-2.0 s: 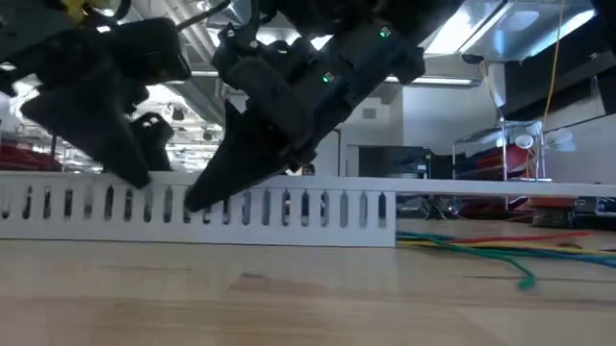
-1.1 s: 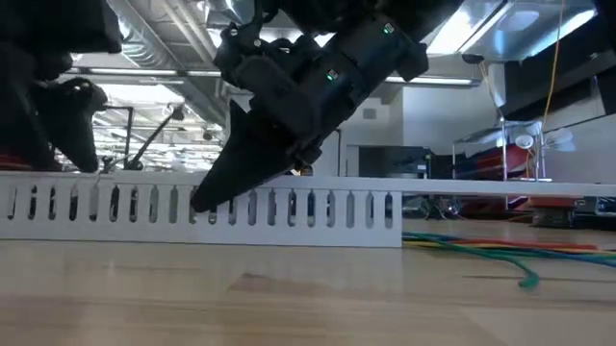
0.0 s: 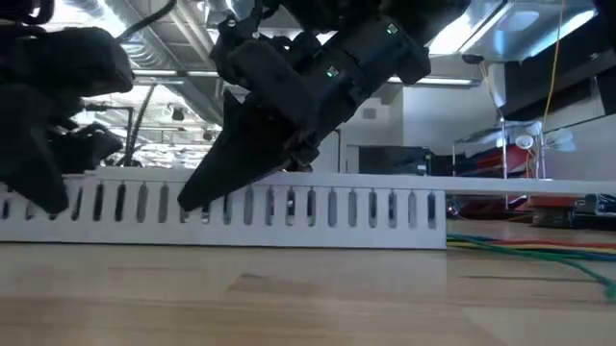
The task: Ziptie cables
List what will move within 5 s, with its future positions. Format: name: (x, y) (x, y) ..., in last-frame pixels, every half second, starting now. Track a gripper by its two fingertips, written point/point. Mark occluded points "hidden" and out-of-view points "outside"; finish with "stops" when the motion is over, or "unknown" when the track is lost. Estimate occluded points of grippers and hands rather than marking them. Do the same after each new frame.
white slotted cable duct: (221, 211) (224, 211) (227, 210) (228, 210) (228, 211) (240, 210) (254, 209) (258, 209) (254, 210) stops
green cable: (539, 256) (541, 255) (542, 254) (543, 254) (543, 255) (553, 252) (566, 248) (569, 246) (565, 247) stops
red cable: (551, 243) (545, 243) (540, 243) (539, 243) (539, 242) (551, 238) (566, 232) (566, 230) (557, 231) (548, 232) (546, 232)
blue cable: (539, 253) (542, 252) (546, 251) (547, 251) (547, 251) (555, 248) (566, 245) (566, 244) (560, 244) (555, 243) (553, 243)
left gripper: (59, 212)/(77, 200) (74, 205)/(95, 196) (88, 198)/(112, 193) (57, 202)/(90, 194) (14, 207)/(59, 197) (30, 209)/(65, 196) (59, 209)/(80, 195) (73, 200)/(92, 191) (77, 185)/(101, 184) (81, 170)/(111, 176) (102, 173)/(121, 175)
right gripper: (182, 208)/(206, 199) (173, 206)/(198, 198) (164, 204)/(189, 196) stops

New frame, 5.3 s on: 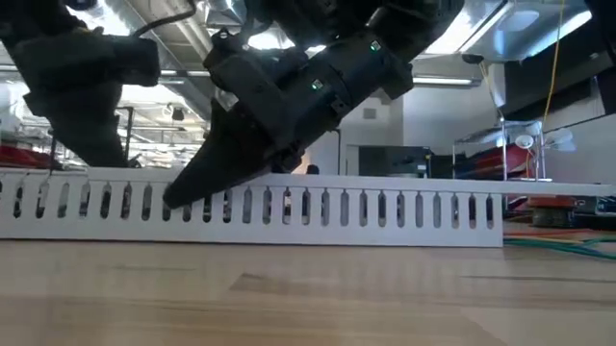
red cable: (546, 232) (545, 232) (544, 232) (549, 232) (549, 231) (539, 226) (530, 221) (526, 218) (536, 217) (540, 221) (542, 223)
yellow cable: (539, 238) (539, 238) (539, 238) (542, 237) (541, 237) (529, 235) (520, 230) (512, 228) (518, 219) stops
blue cable: (552, 243) (552, 243) (551, 243) (552, 244) (553, 244) (547, 245) (537, 243) (532, 243) (541, 244) (546, 244) (549, 244)
black zip tie: (135, 158) (140, 136) (144, 113) (130, 35) (111, 22) (91, 42) (82, 61) (74, 75) (48, 88) (88, 83) (108, 79)
left gripper: (116, 177)/(127, 175) (123, 178)/(133, 175) (129, 179)/(140, 176) (106, 125)/(115, 122) (64, 133)/(75, 128) (0, 135)/(2, 123) (8, 182)/(18, 178) (2, 192)/(13, 186) (8, 188)/(14, 182) (48, 165)/(56, 161) (61, 161)/(71, 157)

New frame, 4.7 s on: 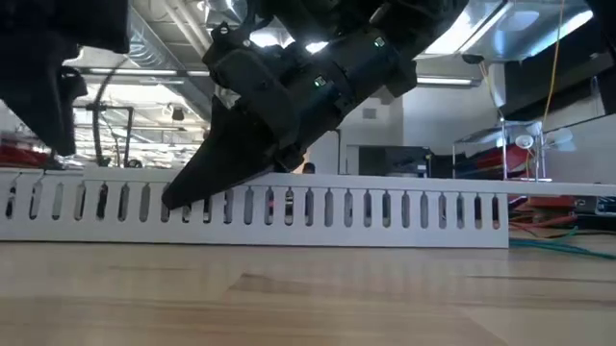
black zip tie: (104, 82) (108, 90) (108, 119) (105, 132) (103, 144) (83, 155) (51, 166) (20, 177) hidden hidden hidden
left gripper: (64, 156)/(73, 153) (65, 166)/(76, 161) (77, 178)/(90, 171) (98, 176)/(111, 169) (119, 174)/(133, 167) (103, 174)/(117, 167) (63, 175)/(76, 168) (22, 176)/(35, 170) (7, 162)/(29, 159) (2, 152)/(39, 154) (10, 179)/(60, 183)

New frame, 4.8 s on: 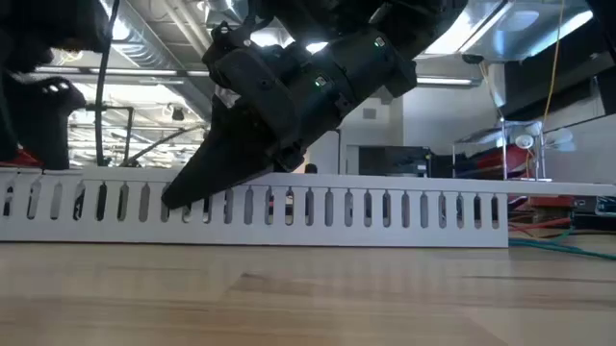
white slotted cable duct: (251, 211) (250, 212) (260, 209) (276, 209) (281, 209) (278, 210) (275, 211) (277, 209) (295, 208) (307, 209) (299, 212)
white duct cover: (348, 182) (351, 183) (346, 177) (340, 176) (338, 177) (339, 179) (340, 180) (333, 178) (332, 174) (337, 176) (338, 180)
green cable: (562, 248) (560, 248) (571, 245) (587, 244) (590, 244) (583, 246) (576, 249) (582, 246) (606, 242) (613, 244) (599, 248)
red cable: (540, 225) (537, 225) (554, 218) (567, 208) (570, 203) (567, 202) (564, 201) (566, 199) hidden hidden hidden
blue cable: (546, 244) (542, 244) (560, 241) (577, 243) (579, 244) (571, 245) (563, 247) (570, 245) hidden hidden hidden
left gripper: (8, 161)/(62, 174) (13, 207)/(58, 197) (27, 210)/(50, 197) (54, 210)/(71, 197) (54, 207)/(73, 196) (36, 203)/(64, 195) (19, 200)/(55, 194) (3, 210)/(34, 196) (45, 202)/(62, 192) (56, 196)/(79, 191) (46, 169)/(87, 172)
right gripper: (166, 206)/(191, 198) (167, 207)/(192, 198) (161, 204)/(187, 196) (146, 202)/(173, 194) (140, 201)/(168, 194) (142, 202)/(169, 194) (143, 203)/(170, 195) (137, 200)/(165, 193) (129, 198)/(158, 190) (133, 201)/(161, 193) (139, 202)/(167, 194)

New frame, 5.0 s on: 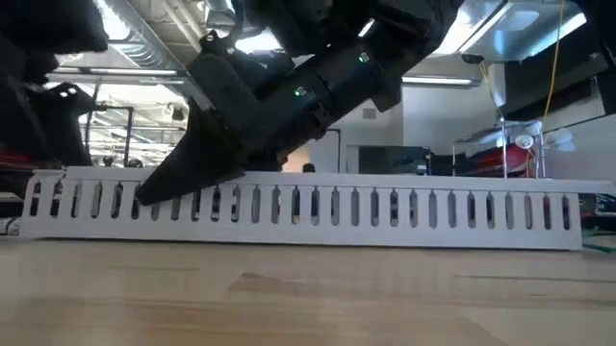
white duct cover: (338, 180) (337, 180) (337, 180) (338, 180) (333, 181) (330, 180) (328, 179) (326, 178) (321, 177) (315, 176) (310, 175)
left gripper: (46, 169)/(87, 172) (8, 147)/(27, 146) (0, 201)/(12, 197) (26, 205)/(45, 198) (27, 200)/(48, 193) (30, 204)/(49, 196) (35, 211)/(53, 200) (39, 218)/(57, 205) (42, 214)/(60, 202) (45, 208)/(62, 196) (48, 200)/(65, 191)
right gripper: (139, 202)/(167, 194) (140, 203)/(167, 195) (141, 203)/(167, 195) (142, 204)/(169, 196) (139, 203)/(166, 195) (135, 202)/(163, 194) (131, 201)/(160, 193) (128, 200)/(157, 192) (121, 197)/(150, 190) (113, 193)/(143, 187) (107, 191)/(138, 185)

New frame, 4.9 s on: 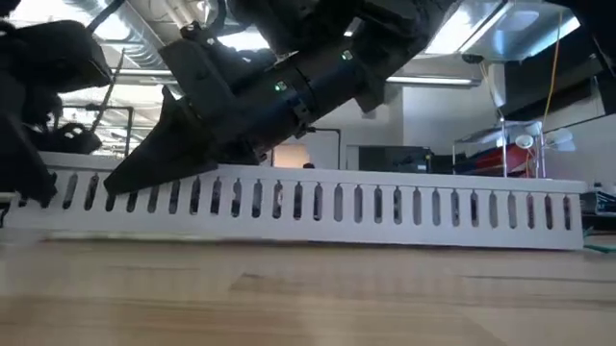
blue cable: (594, 248) (591, 247) (588, 246) (588, 245) (588, 245) (587, 245) (586, 245) (583, 245) stops
left gripper: (47, 203)/(64, 192) (52, 191)/(71, 185) (58, 180)/(79, 178) (24, 145)/(55, 145) (0, 108)/(25, 106) (6, 126)/(43, 141) (20, 174)/(59, 181) (32, 189)/(45, 184) (0, 200)/(6, 193) (0, 210)/(0, 202) (0, 201)/(0, 194)

